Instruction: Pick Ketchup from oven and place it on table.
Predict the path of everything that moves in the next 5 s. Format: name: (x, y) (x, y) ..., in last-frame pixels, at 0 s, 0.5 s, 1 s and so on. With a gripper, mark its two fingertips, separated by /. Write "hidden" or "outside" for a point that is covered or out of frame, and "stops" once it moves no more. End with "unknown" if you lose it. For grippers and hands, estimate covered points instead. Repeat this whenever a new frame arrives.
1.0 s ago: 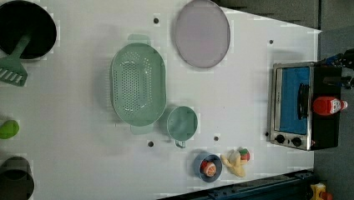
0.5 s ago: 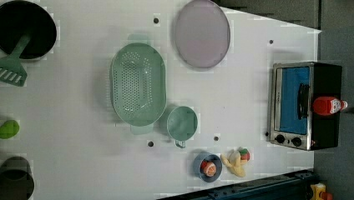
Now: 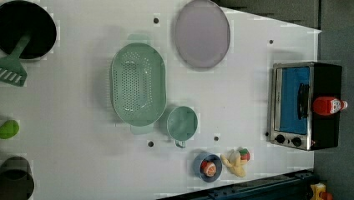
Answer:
red plush ketchup bottle: (329, 106) (329, 106) (329, 106) (329, 106) (329, 107) (336, 106) (348, 102) (352, 82) (314, 84) (268, 92) (252, 95)
black robot gripper: outside outside outside (336, 94)/(337, 120) (332, 97)/(333, 118) (338, 96)/(339, 116) outside outside outside (255, 88)/(272, 99) (250, 86)/(265, 100)

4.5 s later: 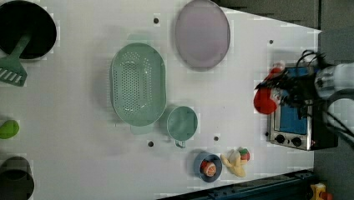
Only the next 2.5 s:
red plush ketchup bottle: (268, 92) (253, 95) (238, 98) (227, 101) stops
black robot gripper: (256, 88)/(272, 99) (250, 86)/(265, 100) (245, 85)/(258, 101) (254, 74)/(268, 94) (305, 53)/(320, 82) outside

